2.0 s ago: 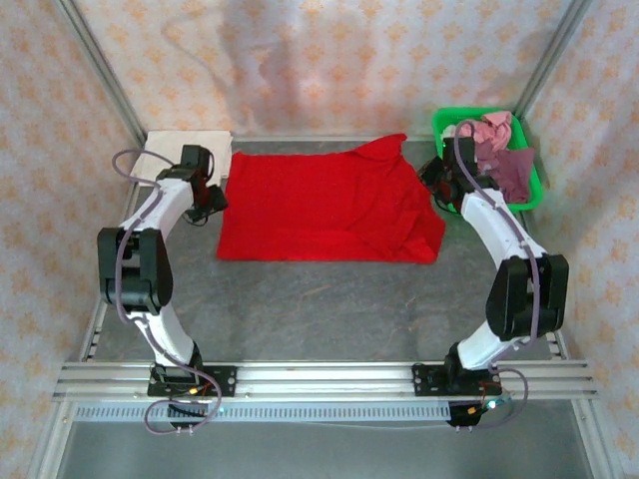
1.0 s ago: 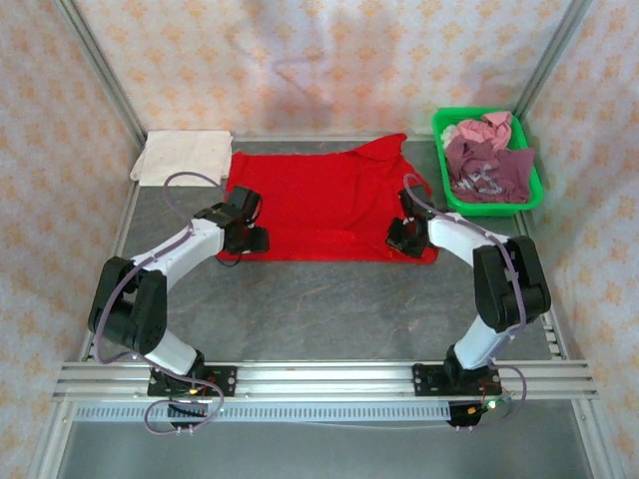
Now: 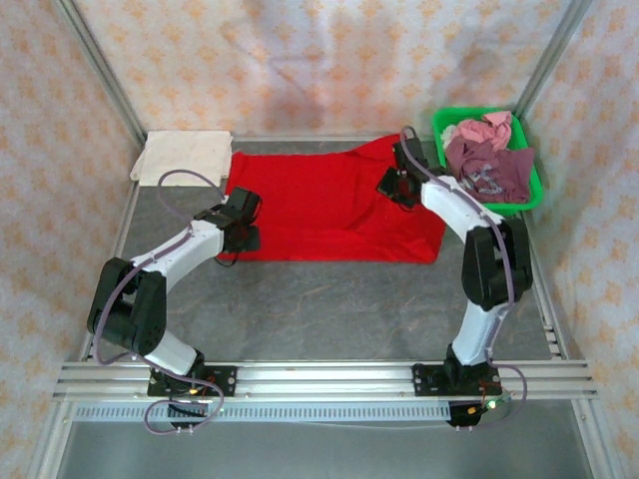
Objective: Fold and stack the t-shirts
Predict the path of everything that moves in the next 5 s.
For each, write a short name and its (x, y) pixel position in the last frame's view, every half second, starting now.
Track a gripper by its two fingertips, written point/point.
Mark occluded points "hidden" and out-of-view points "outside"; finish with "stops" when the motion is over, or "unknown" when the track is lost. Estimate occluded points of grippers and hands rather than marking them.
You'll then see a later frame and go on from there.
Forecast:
red t-shirt: (330, 205) (330, 205) (330, 205) (331, 218) (332, 234) stops
robot's left gripper: (235, 242)/(251, 241) (236, 239)/(252, 238) (237, 233)/(252, 231) (237, 243)/(252, 239) (229, 284)/(245, 278) (212, 189)/(232, 182) (210, 189)/(229, 183) (222, 193)/(235, 189) (231, 190)/(232, 190) stops
robot's right gripper: (388, 191)/(388, 191) (364, 171)/(373, 176) (395, 206)/(395, 206) (398, 232)/(398, 232) (410, 276)/(410, 276) (392, 165)/(397, 169) (384, 140)/(391, 146) (377, 139)/(385, 145) (377, 139)/(384, 145) (381, 152)/(388, 158) (379, 167)/(386, 173)

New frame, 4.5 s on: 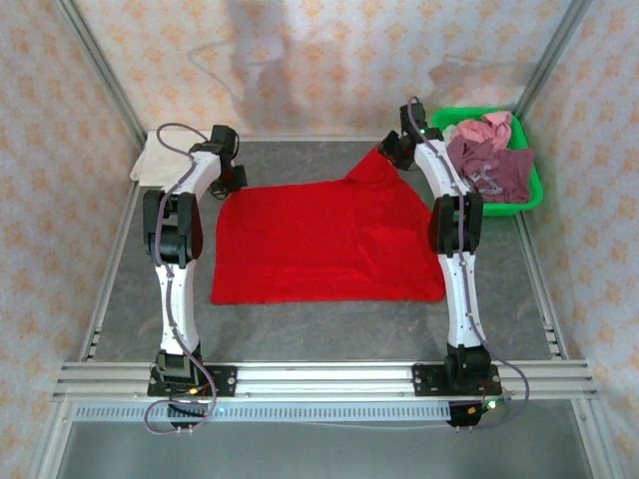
robot's left gripper: (233, 189)/(233, 189) (234, 187)/(235, 187) (233, 183)/(233, 183) (229, 181)/(229, 181) (231, 181)/(231, 181) (229, 190)/(229, 190) (225, 190)/(225, 190) (221, 198)/(226, 199) (208, 196)/(222, 196) (202, 197)/(221, 194) (208, 201)/(227, 196)
robot's right gripper: (381, 153)/(388, 159) (379, 167)/(386, 173) (379, 170)/(379, 170) (384, 163)/(384, 163) (384, 161)/(384, 161) (378, 162)/(378, 162) (384, 162)/(384, 162) (387, 186)/(387, 186) (386, 202)/(391, 204) (396, 203)/(403, 209) (383, 217)/(390, 225)

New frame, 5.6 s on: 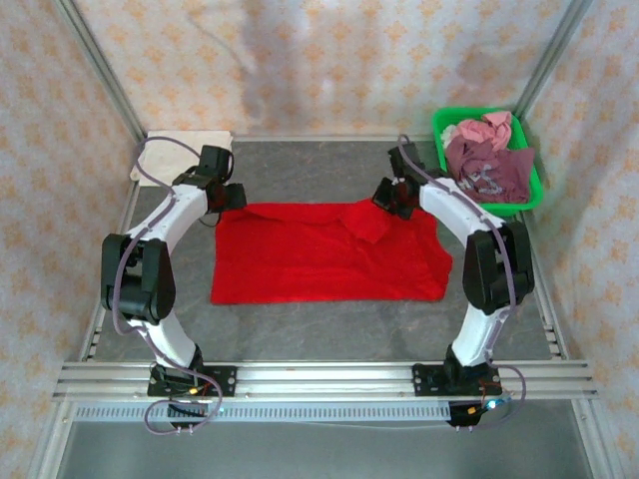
robot's left gripper: (218, 203)/(237, 199) (218, 206)/(237, 202) (218, 207)/(237, 203) (206, 207)/(226, 201) (214, 206)/(230, 195) (221, 174)/(221, 174) (219, 179)/(219, 179) (227, 200)/(227, 200) (220, 195)/(220, 195) (219, 194)/(219, 194) (219, 179)/(219, 179)
robot's right gripper: (382, 206)/(382, 206) (371, 221)/(378, 223) (391, 239)/(396, 245) (385, 233)/(385, 233) (385, 230)/(385, 231) (386, 216)/(386, 216) (390, 186)/(391, 187) (385, 234)/(392, 243) (376, 237)/(382, 248) (379, 237)/(379, 237) (383, 198)/(383, 198)

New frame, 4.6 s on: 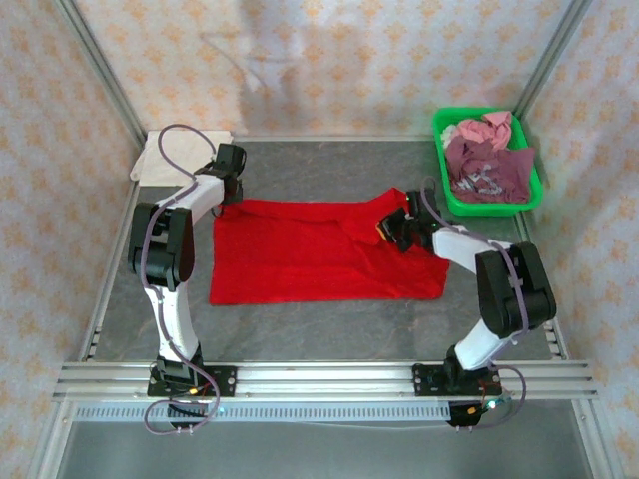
robot's left gripper: (219, 193)/(220, 193) (219, 170)/(219, 170) (221, 173)/(221, 173) (216, 192)/(216, 192) (214, 200)/(214, 200) (210, 204)/(210, 204) (210, 216)/(215, 216) (202, 202)/(214, 202) (230, 210)/(242, 211) stops
robot's right gripper: (380, 229)/(380, 229) (388, 191)/(388, 191) (395, 176)/(395, 176) (399, 186)/(399, 186) (400, 205)/(400, 205) (402, 213)/(402, 213) (406, 224)/(407, 226) (411, 225)/(417, 233) (394, 209)/(404, 215) (393, 199)/(401, 204) (401, 204)/(401, 204)

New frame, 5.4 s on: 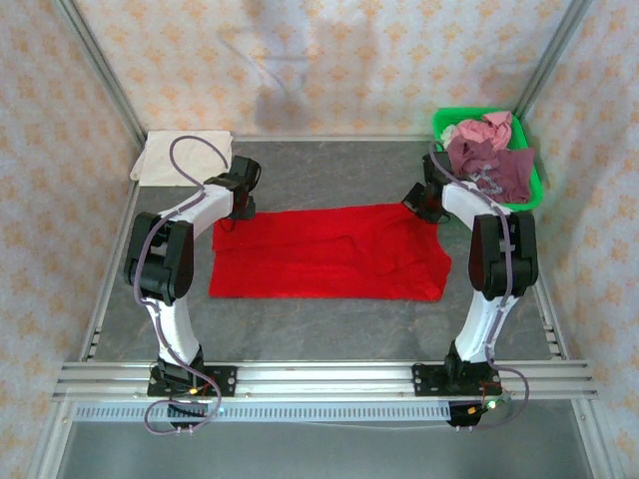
robot's left gripper: (227, 210)/(239, 210) (227, 211)/(239, 212) (227, 215)/(240, 216) (230, 218)/(243, 218) (230, 218)/(243, 218) (232, 218)/(244, 218) (234, 219)/(246, 218) stops
robot's right gripper: (414, 210)/(414, 210) (417, 212)/(420, 215) (427, 236)/(434, 244) (416, 249)/(422, 260) (418, 255)/(418, 255) (424, 252)/(424, 253) (418, 258)/(423, 267) (417, 258)/(419, 260) (420, 251)/(420, 251) (420, 261)/(420, 261) (422, 277)/(422, 277)

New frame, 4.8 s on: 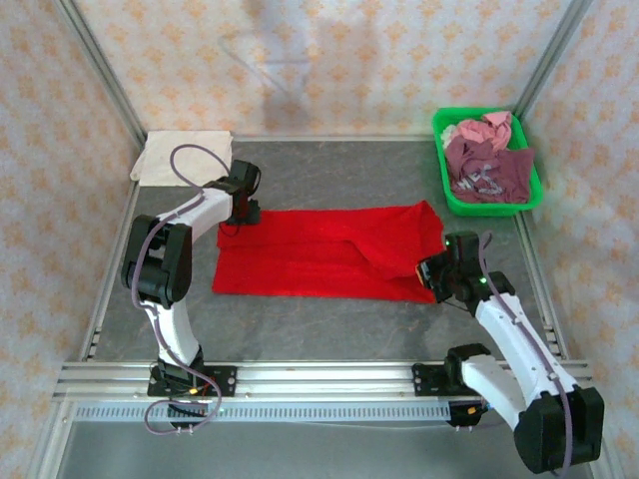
red t-shirt: (336, 252) (336, 259) (333, 256) (331, 253) (329, 249) (322, 246) (316, 242) (310, 246) (304, 252) stops
robot's left gripper: (238, 217)/(250, 217) (239, 217)/(251, 217) (240, 217)/(251, 217) (244, 217)/(256, 217) (243, 232)/(255, 231) (244, 258)/(257, 256) (260, 221)/(272, 220) (248, 258)/(260, 255) (256, 239)/(268, 236) (297, 219)/(317, 225) (340, 215)/(353, 225)
robot's right gripper: (420, 272)/(420, 272) (422, 302)/(423, 305) (426, 254)/(433, 261) (386, 243)/(394, 246) (367, 221)/(373, 223) (359, 195)/(368, 199) (388, 212)/(395, 217) (368, 188)/(374, 192) (387, 195)/(394, 202) (374, 212)/(379, 218) (381, 198)/(381, 198)

